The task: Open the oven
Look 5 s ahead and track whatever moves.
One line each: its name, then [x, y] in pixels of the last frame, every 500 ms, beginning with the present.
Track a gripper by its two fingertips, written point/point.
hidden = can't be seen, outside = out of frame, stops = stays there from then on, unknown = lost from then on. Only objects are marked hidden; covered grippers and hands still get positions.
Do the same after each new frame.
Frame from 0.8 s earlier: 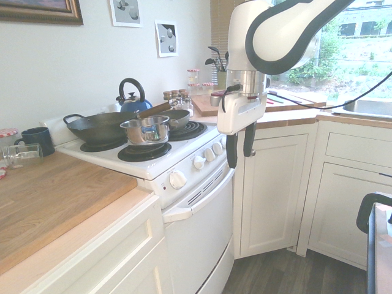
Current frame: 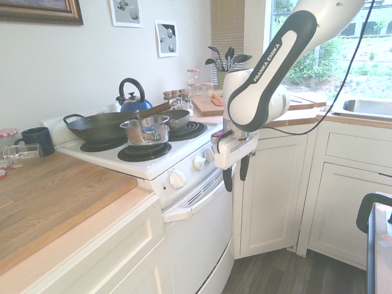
white oven door: [200, 228] [200, 228] [200, 228] [204, 230] [211, 235] [202, 230] [200, 228] [200, 228] [212, 236] [227, 246] [235, 252]
robot gripper: [230, 192]/[243, 181] [215, 193]/[229, 182] [206, 193]/[219, 183] [220, 195]/[231, 184] [239, 195]/[249, 184] [233, 186]/[244, 177] [216, 187]/[227, 177] [210, 192]/[221, 182] [235, 202]/[243, 190] [264, 212]/[269, 201] [275, 221]/[279, 209]

